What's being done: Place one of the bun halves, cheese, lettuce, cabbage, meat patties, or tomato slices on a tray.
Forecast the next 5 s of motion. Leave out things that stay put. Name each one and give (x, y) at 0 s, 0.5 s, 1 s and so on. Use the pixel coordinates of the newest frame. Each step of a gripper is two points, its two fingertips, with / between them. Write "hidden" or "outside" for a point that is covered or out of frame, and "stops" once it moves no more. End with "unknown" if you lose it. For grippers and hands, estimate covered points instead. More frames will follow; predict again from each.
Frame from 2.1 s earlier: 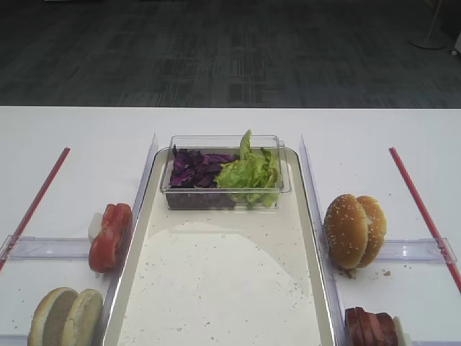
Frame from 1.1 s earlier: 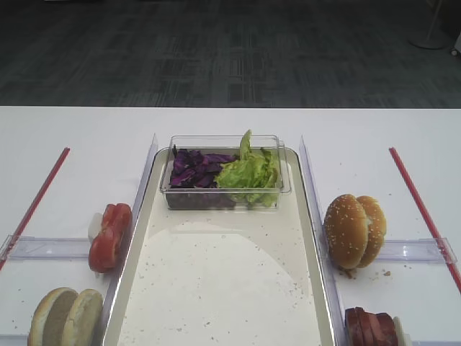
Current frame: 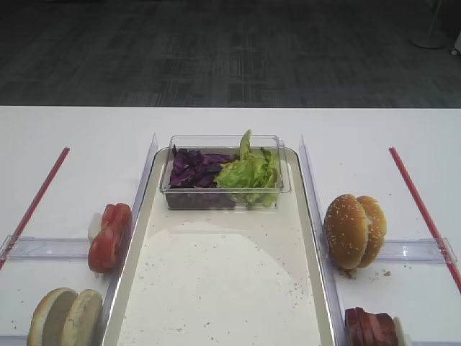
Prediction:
robot's left gripper: outside outside outside outside/(13, 291) (34, 309)/(104, 311) (73, 324)/(141, 325) (81, 334)/(144, 341) (86, 325)/(127, 331) (86, 325)/(105, 328) (90, 326)/(96, 327) (91, 316)/(96, 317)

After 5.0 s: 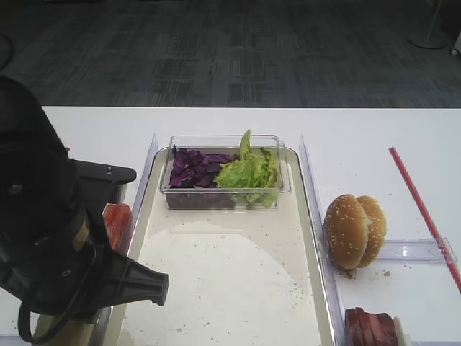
plain bun half: (82, 322) (85, 315) (89, 309) (128, 277) (167, 245) (213, 224) (232, 231) (231, 245) (230, 249) (227, 251) (223, 255)
robot's left gripper: (91, 316)/(96, 317) (89, 298)/(94, 299) (90, 281)/(95, 281) (102, 224)/(107, 224) (155, 221)/(159, 221) (217, 209)/(221, 209) (219, 212)/(223, 212) (225, 239)/(228, 238) (229, 240)/(231, 240) (227, 238)/(229, 238) (220, 243)/(227, 241)

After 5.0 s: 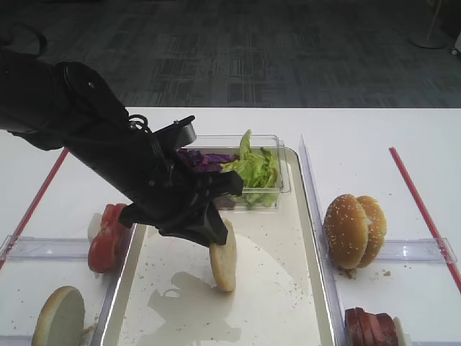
plain bun half: (223, 255) (221, 257) (216, 269) stops
robot's left gripper: (220, 243)/(227, 241) (213, 246)/(226, 243) (182, 257)/(224, 250) (185, 256)/(228, 248) (190, 224)/(235, 214) (182, 193)/(231, 181) (86, 203)/(136, 214) (20, 190)/(73, 194) outside outside outside

